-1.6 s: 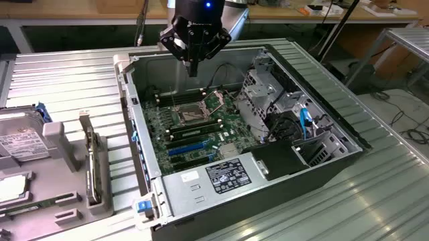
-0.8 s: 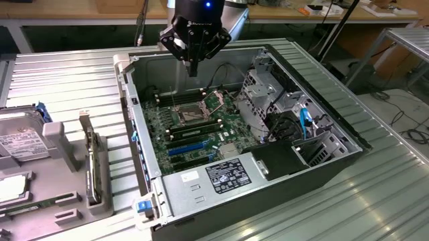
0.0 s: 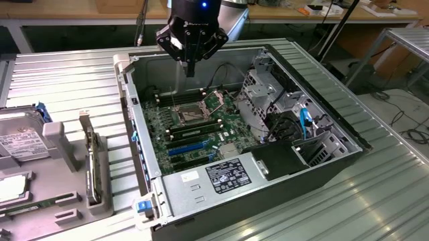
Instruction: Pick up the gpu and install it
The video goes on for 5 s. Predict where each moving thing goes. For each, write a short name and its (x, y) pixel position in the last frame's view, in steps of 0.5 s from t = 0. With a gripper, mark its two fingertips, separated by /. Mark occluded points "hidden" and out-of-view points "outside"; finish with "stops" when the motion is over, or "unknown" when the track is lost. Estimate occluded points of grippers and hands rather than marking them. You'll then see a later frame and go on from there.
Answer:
gripper: (189, 73)/(189, 73) (187, 73)/(187, 73) (186, 74)/(185, 74) (185, 74)/(185, 74) (184, 74)/(184, 74) (183, 74)/(182, 74) (181, 74)/(181, 74) (181, 74)/(180, 74) (180, 74)/(179, 74) (177, 75)/(177, 75) (175, 75)/(175, 75)

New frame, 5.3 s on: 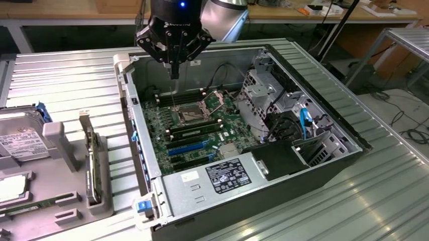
gripper: (174, 75)/(173, 75) (172, 75)/(172, 75) (170, 75)/(169, 75) (167, 76)/(167, 76) (164, 76)/(164, 76) (162, 76)/(162, 76) (159, 77)/(158, 77) (156, 77)/(155, 77) (153, 77)/(153, 77) (150, 78)/(149, 78) (147, 78)/(147, 78)

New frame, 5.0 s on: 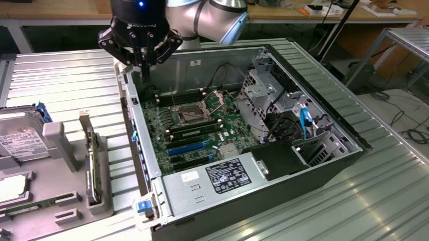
gripper: (147, 78)/(147, 78) (143, 79)/(143, 79) (141, 79)/(140, 79) (136, 79)/(136, 79) (132, 80)/(132, 80) (129, 80)/(128, 80) (126, 81)/(125, 81) (123, 81)/(122, 81) (119, 82)/(119, 82) (116, 82)/(115, 82) (112, 82)/(112, 82)

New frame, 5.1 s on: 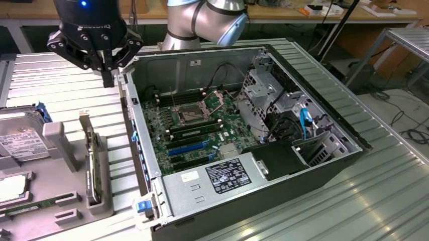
gripper: (111, 82)/(111, 83) (107, 83)/(107, 83) (103, 84)/(102, 84) (98, 84)/(97, 84) (94, 85)/(94, 85) (90, 85)/(89, 85) (84, 86)/(83, 86) (81, 86)/(81, 86) stops

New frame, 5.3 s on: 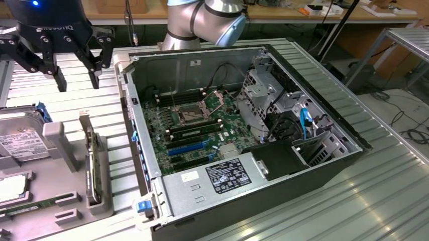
gripper: (91, 85)/(70, 87) (95, 84)/(65, 87) (95, 84)/(65, 87) (95, 84)/(65, 87) (95, 85)/(65, 88) (95, 87)/(65, 90) (96, 89)/(65, 91) (96, 91)/(65, 94) (96, 93)/(65, 96) (96, 95)/(65, 98) (97, 96)/(65, 99)

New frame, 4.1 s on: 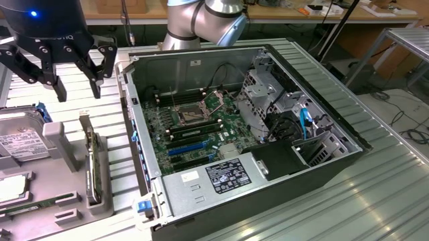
gripper: (96, 93)/(65, 96) (96, 95)/(65, 98) (97, 96)/(65, 99) (97, 97)/(65, 100) (97, 97)/(65, 100) (97, 97)/(66, 101) (97, 99)/(66, 103) (98, 102)/(67, 105) (99, 105)/(68, 108) (99, 108)/(69, 111) (100, 111)/(69, 115)

